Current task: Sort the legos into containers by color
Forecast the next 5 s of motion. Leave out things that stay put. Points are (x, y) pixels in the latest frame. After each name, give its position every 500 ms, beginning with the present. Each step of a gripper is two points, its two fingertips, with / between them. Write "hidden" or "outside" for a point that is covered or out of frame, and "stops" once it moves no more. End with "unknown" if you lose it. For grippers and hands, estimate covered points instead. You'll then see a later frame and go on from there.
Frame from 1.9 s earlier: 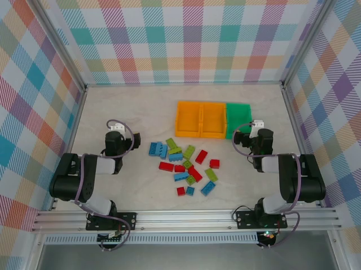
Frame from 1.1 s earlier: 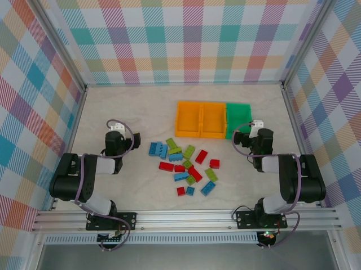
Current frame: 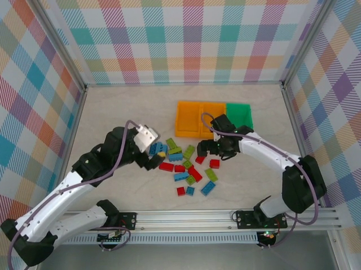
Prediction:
small red brick: (214, 164) (215, 164) hidden (239, 123) hidden hidden (236, 118) (235, 118) (234, 118) hidden (232, 116)
long red brick: (201, 156) (201, 156) (201, 156) (201, 156) (201, 156) (202, 157) (205, 156) hidden (243, 120) hidden (240, 121)
robot's left gripper: (147, 134)/(163, 152) (152, 159)/(159, 181) (150, 154)/(159, 176) (145, 150)/(157, 172) (144, 150)/(156, 171) (147, 151)/(158, 173) (150, 154)/(160, 176) (149, 154)/(159, 176) (146, 153)/(157, 175) (147, 146)/(162, 163) (198, 168)/(213, 177)
robot's right gripper: (201, 152)/(221, 152) (211, 164)/(221, 164) (227, 134)/(235, 135) (238, 115)/(247, 118) (228, 116)/(239, 120) (197, 151)/(211, 153) (201, 157)/(208, 158) (231, 118)/(236, 120) (236, 111)/(244, 114) (232, 112)/(244, 117) (235, 145)/(251, 153)

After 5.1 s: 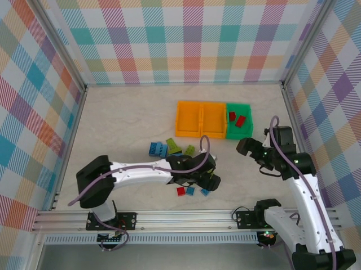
long blue brick: (208, 188) (208, 188) hidden hidden (188, 120) hidden (183, 115) stops
robot's left gripper: (200, 172)/(215, 181) (204, 183)/(217, 191) (206, 185)/(211, 188) (190, 122)/(196, 123) (186, 109)/(194, 110) (180, 112)/(190, 113) (155, 141)/(167, 162) (160, 160)/(165, 183) (160, 162)/(165, 185) (157, 159)/(163, 183) (157, 159)/(163, 183)
robot's right gripper: (240, 147)/(257, 156) (247, 147)/(264, 158) (243, 146)/(261, 158) (234, 143)/(249, 152) (230, 146)/(243, 155) (226, 149)/(240, 156) (206, 178)/(224, 176) (210, 179)/(219, 178) (214, 162)/(219, 162) (213, 121)/(218, 122) (211, 118)/(220, 119)

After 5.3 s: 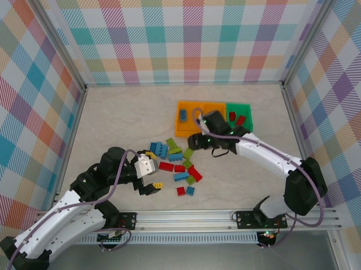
long blue brick: (153, 149) (153, 149) (153, 149) (153, 149) (153, 149) (153, 149) (153, 149) (153, 149) (152, 148) (166, 137) (181, 127)
robot's left gripper: (157, 159)/(163, 183) (157, 160)/(163, 183) (157, 160)/(163, 183) (157, 159)/(163, 183) (154, 156)/(162, 178) (143, 137)/(163, 145) (142, 146)/(151, 143) (146, 147)/(151, 146) (148, 147)/(148, 147) (149, 139)/(149, 139) (184, 112)/(184, 112)
robot's right gripper: (191, 142)/(203, 140) (183, 166)/(192, 163) (184, 162)/(189, 159) (205, 123)/(211, 122) (210, 116)/(219, 115) (205, 123)/(216, 123) (199, 154)/(209, 152) (198, 154)/(209, 152) (196, 153)/(207, 151) (195, 151)/(206, 149) (200, 144)/(212, 142)

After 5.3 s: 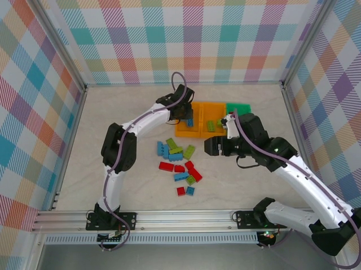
long green brick: (189, 152) (190, 152) (190, 153) (191, 154) (197, 140) (204, 126) (208, 118) stops
robot's left gripper: (185, 113)/(188, 113) (179, 114)/(185, 116) (157, 150)/(165, 173) (160, 155)/(164, 179) stops
robot's right gripper: (204, 145)/(217, 144) (203, 145)/(217, 147) (185, 146)/(199, 148) (188, 151)/(196, 153) (193, 148)/(198, 149) (211, 117)/(217, 118) (208, 112)/(217, 113) (198, 151)/(208, 148) (194, 180)/(202, 175) (197, 185)/(205, 180) (195, 179)/(200, 176)

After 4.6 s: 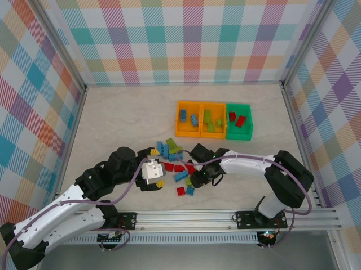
long red brick: (193, 174) (198, 167) (227, 126) hidden hidden hidden (238, 129) hidden hidden hidden hidden
long blue brick: (160, 148) (160, 148) (160, 148) (160, 148) hidden (160, 148) (160, 148) (165, 137) (171, 124) (187, 117) (184, 124)
robot's left gripper: (159, 155)/(163, 179) (159, 155)/(163, 180) (159, 155)/(163, 179) (159, 155)/(163, 179) (160, 152)/(167, 175) (152, 131)/(171, 132) (152, 145)/(164, 142) (157, 145)/(162, 144) (169, 119)/(171, 118) (185, 109)/(192, 109) (179, 108)/(187, 108)
robot's right gripper: (195, 184)/(204, 178) (196, 177)/(201, 175) (226, 130)/(231, 131) (232, 120)/(239, 122) (228, 121)/(237, 125) (213, 154)/(223, 157) (208, 156)/(220, 159) (205, 158)/(217, 160) (206, 150)/(218, 153) (210, 147)/(223, 151) (206, 151)/(219, 154)

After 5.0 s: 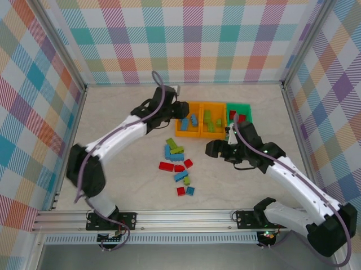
small red brick: (188, 163) (188, 163) (188, 163) (189, 163) hidden hidden hidden hidden (233, 123) stops
robot's left gripper: (180, 108)/(187, 108) (154, 138)/(168, 160) (151, 148)/(162, 171) (154, 154)/(162, 178) (155, 155)/(162, 179) (153, 154)/(160, 178) (154, 152)/(162, 175) (161, 151)/(177, 157) (164, 148)/(176, 148) (180, 145)/(188, 149) (179, 149)/(185, 152)
robot's right gripper: (206, 151)/(219, 154) (184, 160)/(197, 158) (185, 164)/(195, 163) (188, 165)/(193, 164) (224, 123)/(229, 124) (235, 117)/(243, 121) (222, 121)/(231, 125) (214, 153)/(226, 155) stops

